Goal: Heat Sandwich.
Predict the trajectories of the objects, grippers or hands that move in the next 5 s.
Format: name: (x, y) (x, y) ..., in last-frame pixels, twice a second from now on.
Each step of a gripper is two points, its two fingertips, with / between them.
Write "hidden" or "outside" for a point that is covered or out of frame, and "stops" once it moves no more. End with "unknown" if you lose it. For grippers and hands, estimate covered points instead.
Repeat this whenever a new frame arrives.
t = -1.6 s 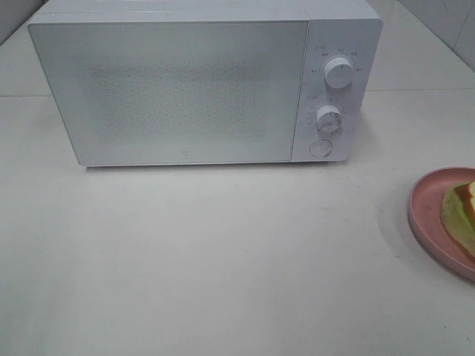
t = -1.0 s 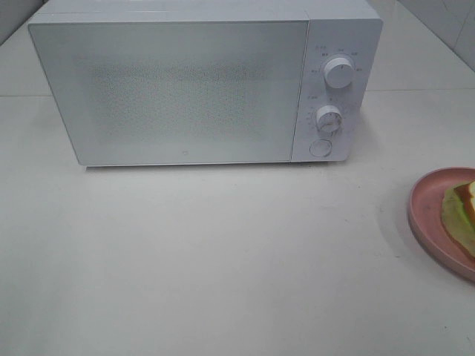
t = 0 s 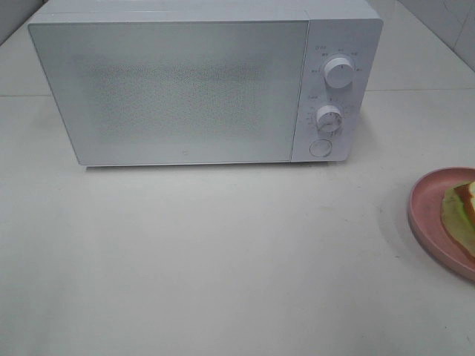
black robot gripper: outside outside outside (440, 61)/(447, 60) (393, 83)/(401, 83) (351, 119)/(358, 119) (335, 148)/(343, 148) (339, 146)/(345, 148) (346, 147)/(348, 156) (347, 157)/(347, 172) (341, 160)/(342, 169)

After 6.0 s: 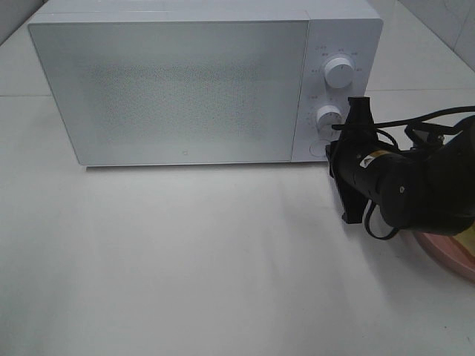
white microwave door: (178, 93) (178, 93) (178, 93) (178, 93) (163, 124) (133, 150) (113, 163) stops
black robot gripper: (329, 148)/(330, 154) (325, 148)/(326, 154) (321, 148)/(322, 153) (317, 146)/(318, 152) (316, 146)/(316, 151) (315, 146)/(316, 151) (318, 145)/(319, 151) (319, 149)/(320, 155) (324, 173)/(331, 177) (345, 205)/(359, 204) (394, 215)/(423, 211)

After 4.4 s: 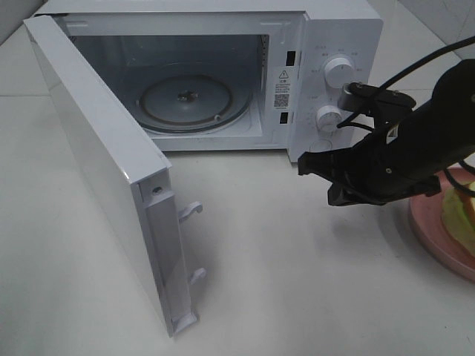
pink plate with sandwich: (462, 222) (462, 222) (462, 222) (462, 222) (462, 222) (462, 222) (465, 222) (468, 221) (474, 217) (474, 217) hidden
black robot gripper: (332, 202)/(346, 202) (395, 217)/(412, 215) (391, 204)/(468, 196) (383, 206)/(459, 196) (384, 224)/(453, 216) (379, 239)/(442, 230) (402, 238)/(438, 230) (425, 237)/(434, 229) (448, 225)/(457, 218) (453, 227)/(462, 220) (460, 241)/(468, 231)

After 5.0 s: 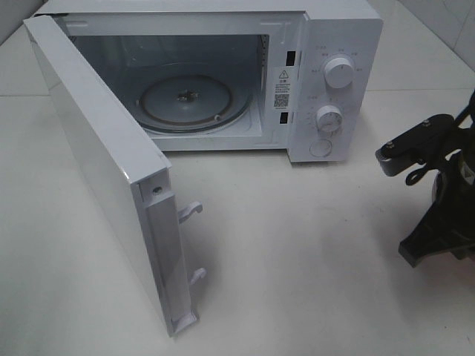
pink plate with sandwich: hidden (459, 209) (418, 222) (372, 224) (341, 214) (320, 199) (310, 189) (295, 172) (258, 161) (227, 140) (199, 126)
black robot gripper: (460, 241)/(468, 231) (449, 248)/(454, 237) (431, 260)/(434, 247) (402, 263)/(403, 250) (380, 252)/(381, 238) (368, 233)/(370, 220) (367, 216)/(370, 203) (355, 194)/(358, 181) (315, 177)/(318, 165) (279, 153)/(282, 141) (246, 136)/(249, 125)

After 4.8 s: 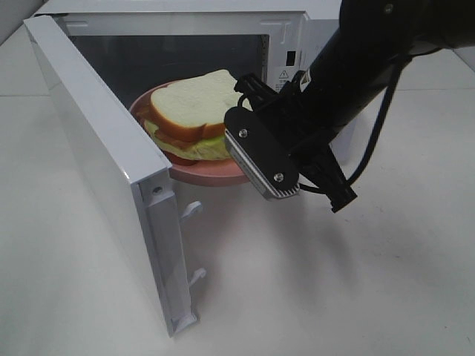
pink plate with sandwich: (205, 129) (189, 121) (179, 113) (178, 106) (181, 101) (183, 96) (189, 92) stops
black robot gripper: (254, 139)/(257, 128) (234, 130)/(237, 119) (221, 122)/(224, 111) (217, 114)/(219, 105) (215, 112)/(217, 103) (212, 110)/(214, 101) (214, 108)/(215, 99) (212, 116)/(214, 95) (216, 128)/(219, 93) (233, 151)/(237, 99) (264, 174)/(269, 115)

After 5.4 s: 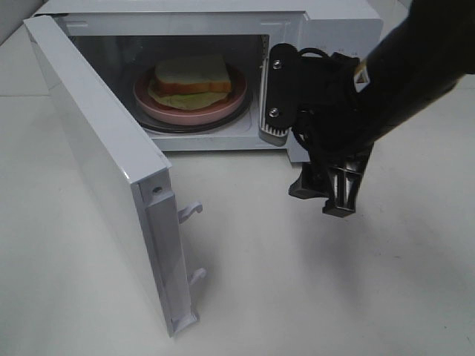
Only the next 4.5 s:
black robot gripper: (294, 191)/(300, 130) (370, 245)/(398, 179) (453, 267)/(474, 215) outside outside outside outside outside outside outside

